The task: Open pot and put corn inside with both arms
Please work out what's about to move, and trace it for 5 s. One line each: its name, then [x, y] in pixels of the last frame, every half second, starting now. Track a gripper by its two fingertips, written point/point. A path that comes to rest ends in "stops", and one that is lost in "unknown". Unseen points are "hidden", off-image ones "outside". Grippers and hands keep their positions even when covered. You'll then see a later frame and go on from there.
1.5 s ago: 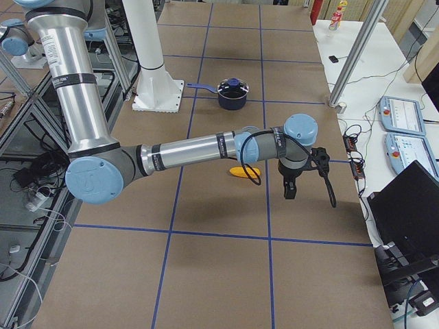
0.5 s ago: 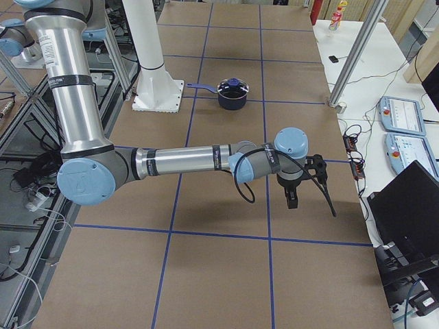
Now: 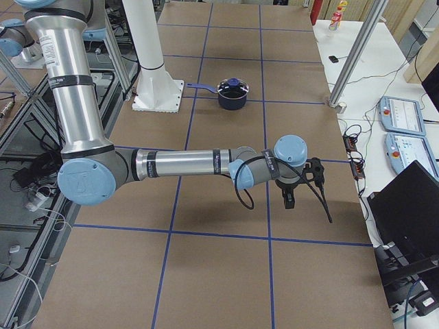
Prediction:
robot's left gripper: outside outside [266, 10]/[267, 14] [252, 35]/[254, 39] [238, 53]/[240, 59] [230, 68]/[233, 76] [234, 74]/[236, 83] [238, 77]/[240, 86] stops
robot's right gripper: [283, 178]/[287, 202] [291, 154]/[294, 175] [283, 145]/[287, 163] [272, 153]/[277, 170] [254, 157]/[258, 173] [247, 159]/[251, 175] [247, 158]/[251, 174] [246, 161]/[249, 176] [245, 164]/[249, 179] stops

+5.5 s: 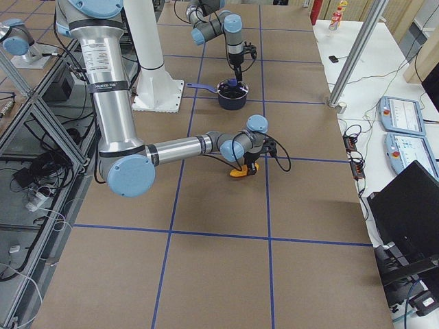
yellow corn cob: [244, 171] [245, 169] [245, 168] [248, 165] [253, 161] [258, 157] [260, 155] stops
robot's left gripper: [238, 80]/[240, 86] [238, 81]/[239, 85] [238, 79]/[240, 86] [237, 77]/[239, 85] [236, 78]/[238, 86] [235, 79]/[236, 85] [234, 80]/[236, 85] [232, 79]/[233, 84] [231, 75]/[232, 79] [230, 73]/[231, 80] [228, 73]/[228, 82]
robot's right gripper: [246, 164]/[249, 174] [247, 166]/[248, 173] [247, 166]/[249, 172] [250, 163]/[252, 170] [258, 157]/[259, 163] [262, 153]/[263, 159] stops

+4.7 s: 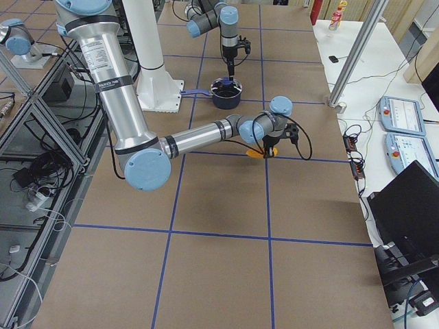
yellow corn cob: [262, 153] [262, 153] [262, 153] [262, 153] [262, 153] [262, 153] [262, 152] [263, 150] [264, 146] [262, 125] [261, 105]
glass lid with blue knob: [226, 86] [226, 86] [226, 86] [226, 86] [226, 86] [227, 86] [228, 84] [230, 79] [233, 74] [238, 61] [244, 49]
robot's left gripper: [230, 72]/[231, 81] [226, 76]/[226, 85] [225, 78]/[225, 87] [226, 80]/[225, 87] [226, 79]/[226, 87] [227, 78]/[227, 86] [228, 79]/[228, 85] [230, 75]/[229, 81] [236, 60]/[235, 65] [243, 42]/[241, 48] [248, 36]/[245, 41]
robot's right gripper: [264, 151]/[265, 157] [265, 150]/[265, 157] [265, 150]/[266, 157] [265, 150]/[265, 157] [265, 150]/[265, 157] [265, 150]/[265, 157] [265, 150]/[266, 157] [265, 150]/[266, 156] [268, 142]/[269, 149] [270, 123]/[269, 130] [268, 104]/[267, 110]

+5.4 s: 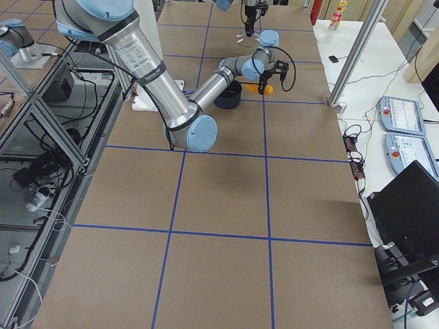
yellow corn cob: [259, 88] [249, 84] [238, 80] [230, 78] [230, 81] [229, 86] [228, 93] stops
robot's left gripper: [251, 31]/[248, 36] [252, 34]/[249, 38] [248, 33]/[245, 37] [247, 33]/[244, 37] [247, 33]/[244, 37] [248, 32]/[243, 37] [248, 32]/[243, 37] [250, 26]/[246, 30] [253, 17]/[250, 20] [260, 2]/[256, 6] outside
robot's right gripper: [263, 89]/[262, 95] [251, 77]/[249, 82] [236, 75]/[235, 80] [234, 77]/[233, 82] [234, 79]/[232, 83] [232, 83]/[230, 88] [233, 77]/[231, 88] [247, 80]/[246, 92] [269, 104]/[273, 117] [279, 136]/[286, 153] [281, 161]/[289, 181]

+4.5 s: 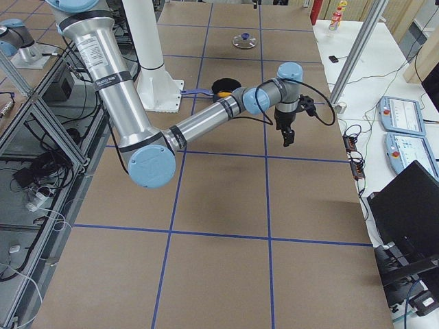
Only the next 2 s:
robot's left gripper: [260, 3]/[256, 7] outside outside stops
robot's right gripper: [279, 134]/[286, 150] [281, 160]/[288, 179] [281, 171]/[287, 192] [281, 175]/[287, 197] [281, 176]/[287, 198]

